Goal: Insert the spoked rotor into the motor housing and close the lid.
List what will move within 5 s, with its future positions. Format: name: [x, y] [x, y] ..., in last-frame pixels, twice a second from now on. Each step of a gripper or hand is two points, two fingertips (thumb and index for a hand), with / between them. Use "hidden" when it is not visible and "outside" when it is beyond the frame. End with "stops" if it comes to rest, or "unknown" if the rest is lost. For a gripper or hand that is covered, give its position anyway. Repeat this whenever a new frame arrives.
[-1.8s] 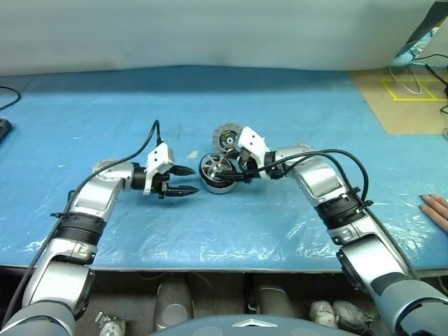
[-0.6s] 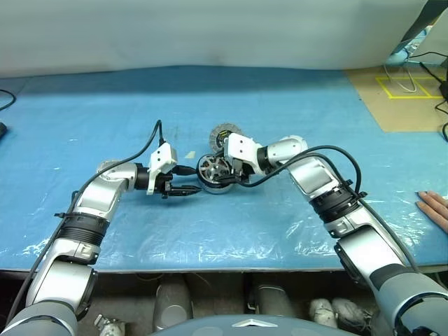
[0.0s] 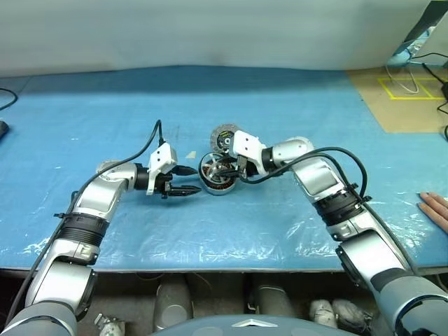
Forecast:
spoked rotor: [216, 168] [225, 158] [224, 165] [223, 169] [217, 174] [217, 174] [221, 174] [224, 174] stops
round gray motor lid: [227, 140] [226, 140] [229, 140] [227, 141] [225, 141] [225, 141] [229, 141] [238, 144] [249, 149] stops
left gripper: [198, 172]/[202, 189] [199, 168]/[201, 186] [198, 168]/[201, 186] [198, 169]/[201, 186] [198, 171]/[200, 188] [197, 167]/[199, 184] [197, 126]/[205, 137] [216, 116]/[223, 123] [244, 124]/[246, 128] [260, 127]/[261, 129] [207, 159]/[208, 162]
right gripper: [215, 174]/[217, 160] [227, 160]/[227, 155] [225, 166]/[226, 160] [223, 169]/[225, 164] [219, 164]/[227, 153] [211, 168]/[216, 165] [227, 156]/[230, 152] [247, 159]/[250, 156] [257, 172]/[258, 170] [266, 171]/[268, 169] [274, 152]/[276, 150]
human hand: [447, 237]/[418, 204] [445, 237]/[417, 203] [445, 237]/[417, 203] [445, 237]/[417, 203] [445, 236]/[415, 202] [445, 236]/[415, 202] [447, 238]/[421, 206] [447, 239]/[425, 209] stops

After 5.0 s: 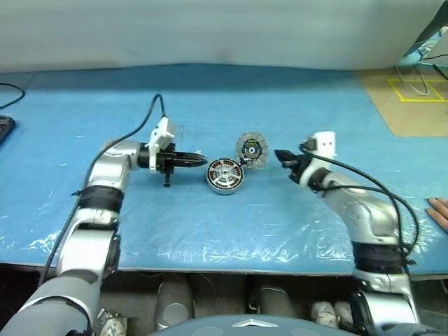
round gray motor lid: [252, 150] [239, 154] [232, 160] [226, 166] [221, 171] [219, 171] [218, 172] [220, 172] stops
left gripper: [207, 159]/[208, 162] [201, 161]/[202, 164] [200, 160]/[200, 163] [198, 160]/[198, 163] [194, 163]/[194, 166] [192, 165]/[192, 168] [191, 167]/[191, 170] [190, 167]/[190, 170] [193, 169]/[193, 172] [199, 168]/[200, 170] [209, 165]/[209, 168]
right gripper: [274, 152]/[276, 150] [235, 141]/[239, 139] [225, 148]/[233, 141] [214, 155]/[226, 143] [208, 164]/[224, 145] [208, 173]/[221, 151] [207, 182]/[218, 156] [210, 181]/[219, 158] [209, 178]/[219, 157] stops
human hand: [447, 238]/[426, 209] [447, 237]/[424, 207] [447, 237]/[423, 206] [447, 237]/[422, 206] [447, 236]/[420, 204] [446, 236]/[417, 203] [445, 235]/[415, 201] [446, 236]/[417, 203] [443, 235]/[413, 200] [443, 236]/[413, 202] [445, 237]/[414, 204]

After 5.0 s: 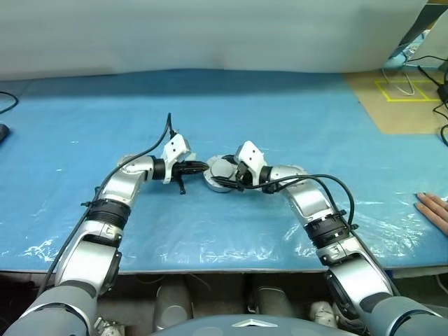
round motor housing: [221, 175] [224, 175] [226, 172] [225, 172] [224, 171] [225, 169] [229, 165] [234, 151] [231, 133] [228, 130] [224, 132]
round gray motor lid: [222, 171] [224, 171] [226, 167] [224, 167] [222, 167] [225, 164] [229, 161] [234, 146] [232, 128] [228, 126] [224, 128]
left gripper: [209, 165]/[209, 168] [210, 167]/[210, 170] [211, 170]/[211, 173] [209, 170]/[209, 173] [207, 171]/[207, 174] [197, 168]/[197, 171] [185, 161]/[185, 164] [180, 152]/[178, 155] [194, 141]/[191, 147] [205, 129]/[203, 140] [223, 122]/[217, 141]
right gripper: [212, 178]/[221, 158] [216, 178]/[230, 156] [232, 170]/[248, 150] [229, 169]/[240, 161] [227, 168]/[232, 173] [226, 160]/[231, 172] [232, 156]/[236, 170] [240, 141]/[242, 156] [240, 123]/[239, 140] [235, 120]/[236, 138] [232, 123]/[233, 140]
human hand: [445, 237]/[414, 204] [447, 239]/[418, 207] [447, 239]/[423, 209] [447, 240]/[424, 210] stops

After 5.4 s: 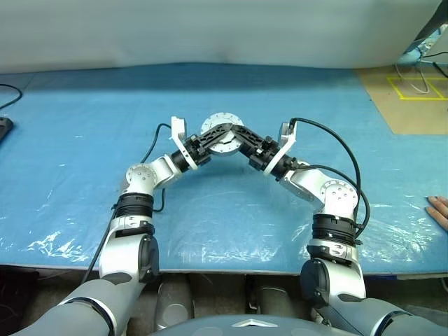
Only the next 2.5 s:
round motor housing: [223, 136] [218, 133] [196, 129] [166, 125] [161, 141] [161, 142]
round gray motor lid: [223, 132] [217, 130] [195, 127] [166, 123] [161, 138] [160, 138]
left gripper: [232, 125]/[224, 142] [225, 120]/[218, 138] [201, 115]/[197, 133] [171, 113]/[168, 129] [165, 124]/[161, 142] [134, 117]/[134, 125]
right gripper: [231, 127]/[232, 143] [229, 120]/[231, 138] [237, 113]/[239, 129] [244, 118]/[246, 127] [237, 129]/[239, 135] [239, 127]/[259, 130]

